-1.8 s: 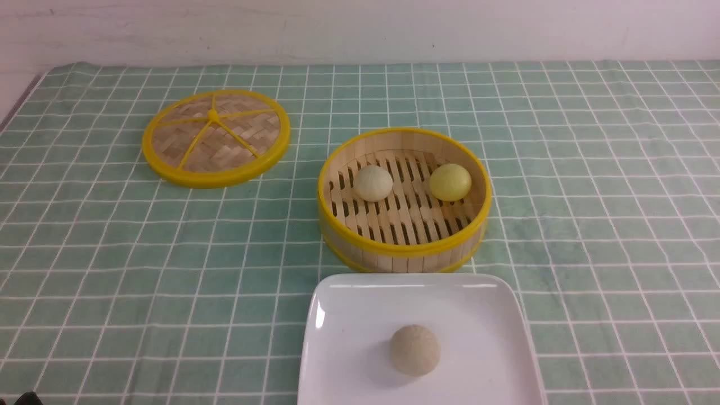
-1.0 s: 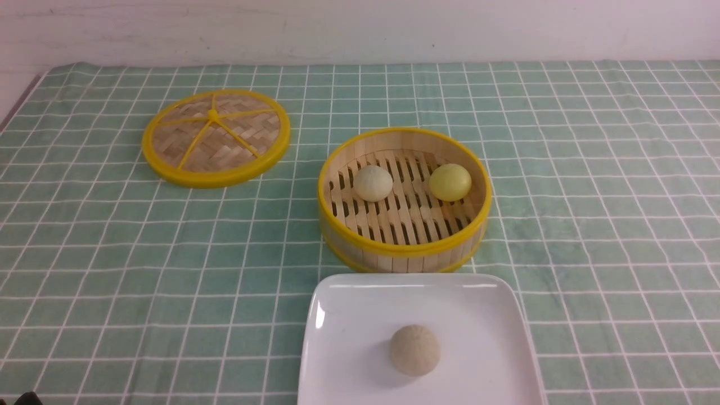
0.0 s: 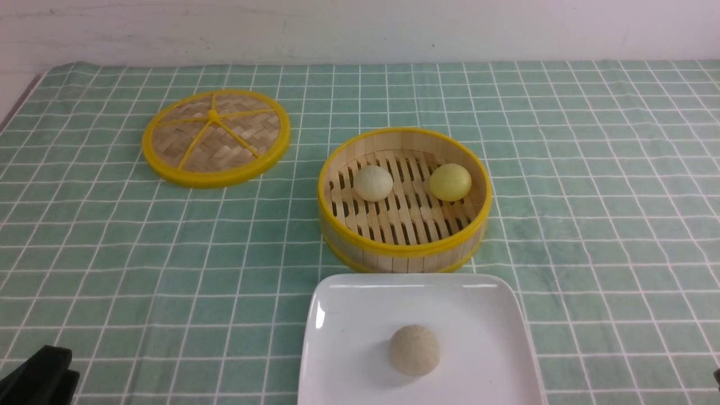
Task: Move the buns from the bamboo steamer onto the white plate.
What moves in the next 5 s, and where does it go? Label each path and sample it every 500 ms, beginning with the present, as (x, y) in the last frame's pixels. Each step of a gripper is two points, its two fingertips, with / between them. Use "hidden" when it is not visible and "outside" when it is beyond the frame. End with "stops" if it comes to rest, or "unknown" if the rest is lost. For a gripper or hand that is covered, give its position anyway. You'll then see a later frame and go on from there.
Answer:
yellow bun: (450, 182) (450, 182) (450, 182) (450, 182) (471, 186) (492, 189) (481, 264) (467, 330) stops
robot's left gripper: (65, 377)/(60, 358) outside (153, 320)/(153, 320) (199, 312)/(200, 312) (193, 312)/(195, 311) (189, 316)/(194, 315) (179, 321)/(185, 320) (170, 322)/(177, 321) (165, 320)/(174, 319) (163, 308)/(172, 306) (187, 177)/(187, 177)
robot's right gripper: outside outside (712, 332)/(714, 332) (482, 218)/(503, 213) (441, 176)/(462, 167) (475, 163)/(477, 162) (466, 306)/(467, 305) (447, 312)/(474, 301) (650, 205)/(659, 201) outside outside

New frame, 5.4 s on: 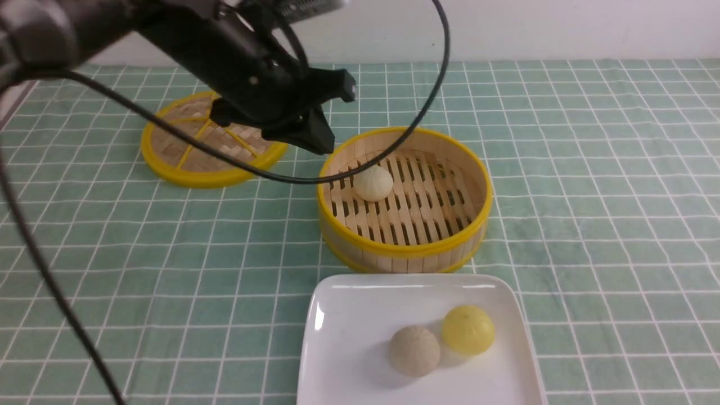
white bun: (372, 183) (372, 183) (368, 176) (356, 222) (341, 308) (355, 307) stops
robot's left gripper: (326, 145)/(330, 145) (347, 163)/(376, 161) (368, 185)/(371, 185) (342, 104)/(344, 104) (341, 297)/(344, 297) (352, 289)/(376, 292) (340, 240)/(370, 246) (323, 232)/(323, 232) stops

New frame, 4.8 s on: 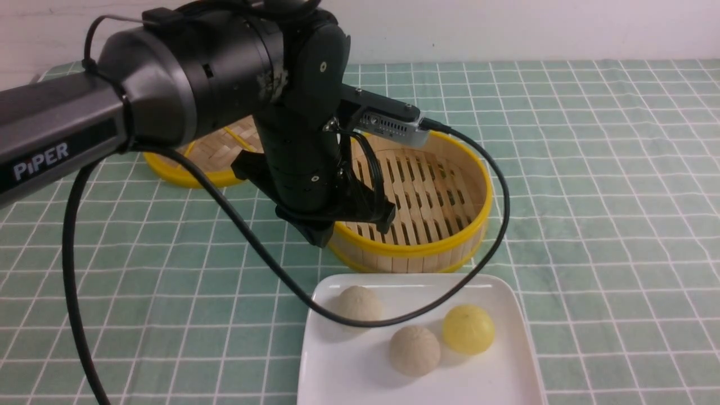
robot's left gripper: (321, 236)/(323, 237) (320, 227)/(322, 228) (234, 136)/(236, 137) (59, 294)/(62, 295) (135, 329)/(139, 330) (145, 332)/(150, 333) (40, 380)/(48, 380) outside stops

